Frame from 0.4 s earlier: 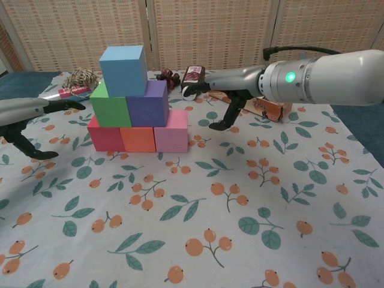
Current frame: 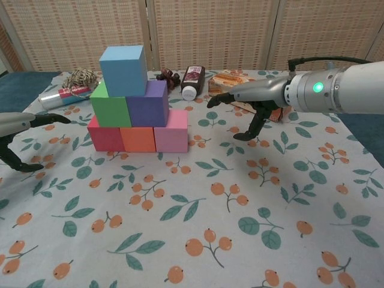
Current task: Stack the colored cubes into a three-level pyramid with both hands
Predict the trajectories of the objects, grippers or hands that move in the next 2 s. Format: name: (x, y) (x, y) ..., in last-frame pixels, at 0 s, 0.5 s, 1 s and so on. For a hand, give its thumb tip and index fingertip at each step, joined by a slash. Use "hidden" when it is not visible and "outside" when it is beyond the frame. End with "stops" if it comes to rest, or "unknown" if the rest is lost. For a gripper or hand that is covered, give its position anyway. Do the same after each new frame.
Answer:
left robot hand: (44, 167)/(71, 122) (61, 172)/(87, 129) (68, 175)/(90, 131) (67, 175)/(90, 133) (46, 164)/(70, 118)
right robot hand: (233, 137)/(208, 107) (217, 153)/(193, 125) (210, 155)/(187, 127) (211, 155)/(187, 127) (232, 137)/(208, 106)

